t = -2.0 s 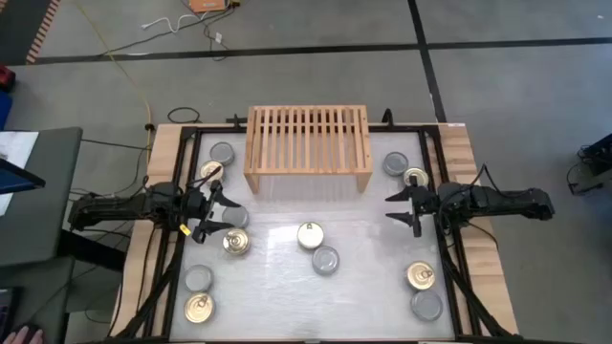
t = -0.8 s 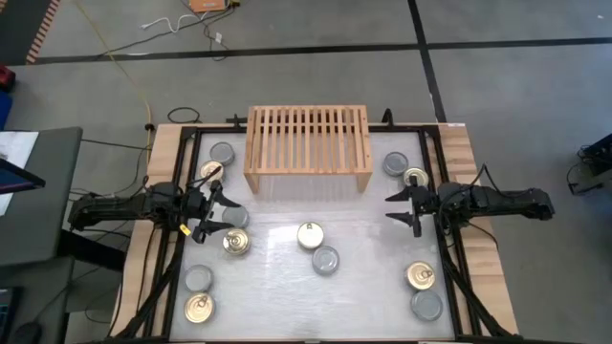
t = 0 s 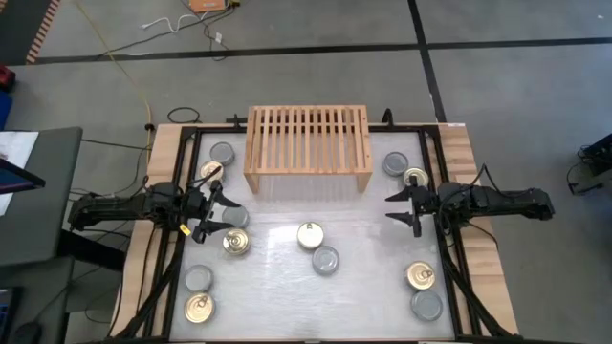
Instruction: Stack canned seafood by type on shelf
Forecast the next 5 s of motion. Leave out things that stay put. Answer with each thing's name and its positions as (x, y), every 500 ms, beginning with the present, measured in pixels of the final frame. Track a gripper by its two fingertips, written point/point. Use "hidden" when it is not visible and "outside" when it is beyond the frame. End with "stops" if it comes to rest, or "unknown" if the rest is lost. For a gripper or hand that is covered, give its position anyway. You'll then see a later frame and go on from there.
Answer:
robot's left gripper: (242, 209)/(236, 227) (242, 208)/(237, 225) (239, 188)/(238, 203) (256, 185)/(259, 199) (286, 197)/(293, 211) (305, 208)/(315, 220) (294, 226)/(305, 237) (281, 239)/(291, 249) (279, 237)/(289, 246) (281, 236)/(291, 246) (282, 227)/(293, 236)
robot's right gripper: (385, 215)/(385, 200) (385, 215)/(385, 200) (385, 215)/(385, 200) (385, 215)/(385, 200) (385, 215)/(385, 200) (385, 215)/(385, 200) (385, 215)/(385, 200) (385, 215)/(385, 200) (384, 213)/(384, 198) (377, 216)/(378, 204) (373, 223)/(373, 213)

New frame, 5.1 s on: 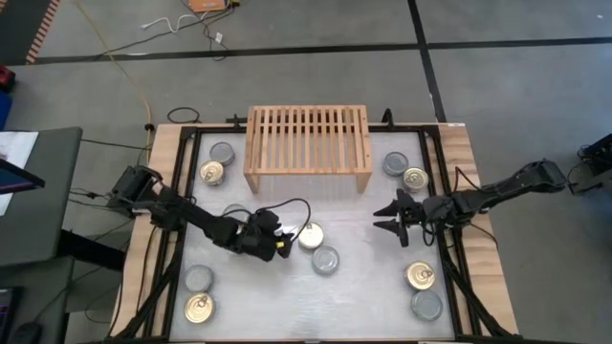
gold pull-tab can: (310, 235) (310, 235) (311, 236) (310, 235) (307, 234) (299, 238) stops
robot's left gripper: (284, 225)/(294, 233) (291, 220)/(302, 228) (297, 224)/(305, 231) (299, 226)/(303, 229) (295, 226)/(298, 229) (285, 230)/(289, 233) (285, 228)/(288, 230) (277, 219)/(281, 222) (281, 228)/(285, 231) (281, 245)/(284, 248) (277, 236)/(281, 239)
robot's right gripper: (373, 224)/(373, 215) (373, 225)/(373, 215) (372, 224)/(373, 214) (362, 228)/(362, 225) (333, 242)/(333, 242) (309, 246)/(309, 246) (309, 253)/(309, 252) (307, 252)/(308, 251) (308, 248)/(308, 247) (308, 231)/(308, 230) (315, 235)/(315, 235)

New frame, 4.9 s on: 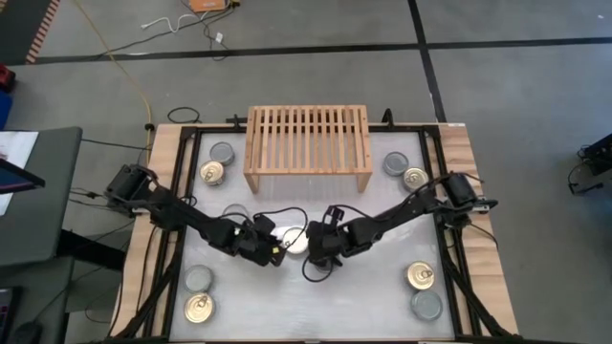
robot's left gripper: (278, 239)/(282, 241) (279, 227)/(282, 230) (281, 232)/(284, 235) (277, 231)/(280, 234) (274, 233)/(276, 236) (276, 221)/(279, 224) (275, 225)/(277, 228) (276, 224)/(278, 227) (269, 223)/(270, 227) stops
robot's right gripper: (313, 233)/(314, 233) (311, 249)/(311, 248) (310, 241)/(311, 241) (323, 234)/(323, 234) (362, 232)/(363, 232) (362, 217)/(363, 216) (357, 219)/(358, 218) (354, 220)/(354, 220) (344, 221)/(344, 220) (333, 214)/(334, 213) (337, 214)/(338, 213)

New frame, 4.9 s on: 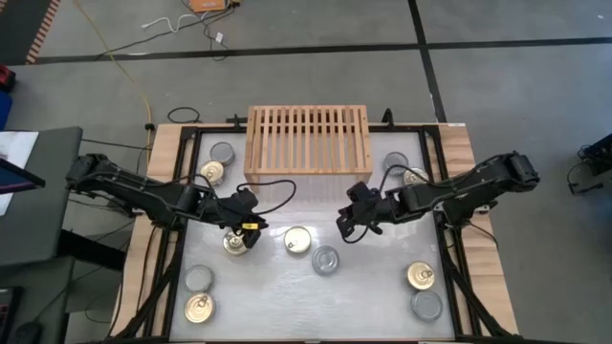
robot's left gripper: (267, 222)/(268, 225) (271, 222)/(277, 230) (272, 221)/(276, 229) (271, 220)/(276, 228) (271, 220)/(276, 228) (271, 220)/(276, 228) (275, 222)/(281, 228) (276, 226)/(282, 230) stops
robot's right gripper: (340, 212)/(340, 212) (325, 226)/(327, 224) (316, 228)/(321, 225) (310, 233)/(316, 231) (308, 239)/(313, 237) stops

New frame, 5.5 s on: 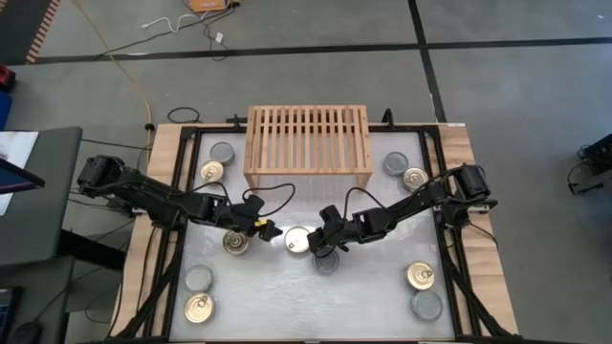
robot's left gripper: (272, 228)/(283, 232) (276, 227)/(286, 231) (284, 239)/(294, 241) (285, 242)/(295, 243) (285, 240)/(295, 242) (288, 245)/(298, 245) stops

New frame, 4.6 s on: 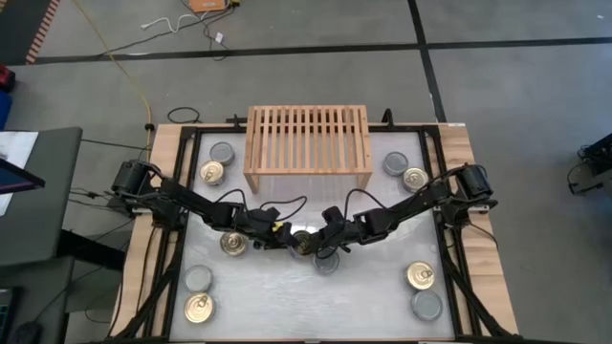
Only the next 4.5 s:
gold pull-tab can: (301, 244) (302, 244) (299, 243) (298, 243) (300, 244) (302, 243) (295, 231) (275, 202) (255, 173) (249, 142)
robot's left gripper: (290, 246)/(300, 244) (292, 244)/(301, 242) (291, 241)/(301, 239) (291, 239)/(300, 236) (292, 239)/(299, 238) (294, 239)/(300, 238) (298, 238)/(303, 236) (287, 217)/(289, 213) (249, 171)/(249, 166) (240, 143)/(240, 137)
robot's right gripper: (313, 239)/(314, 238) (314, 239)/(314, 238) (312, 239)/(313, 239) (311, 239)/(312, 239) (312, 239)/(312, 239) (314, 236)/(315, 235) (333, 225)/(339, 221) (341, 222)/(346, 216) (334, 215)/(338, 209) (325, 194)/(331, 191)

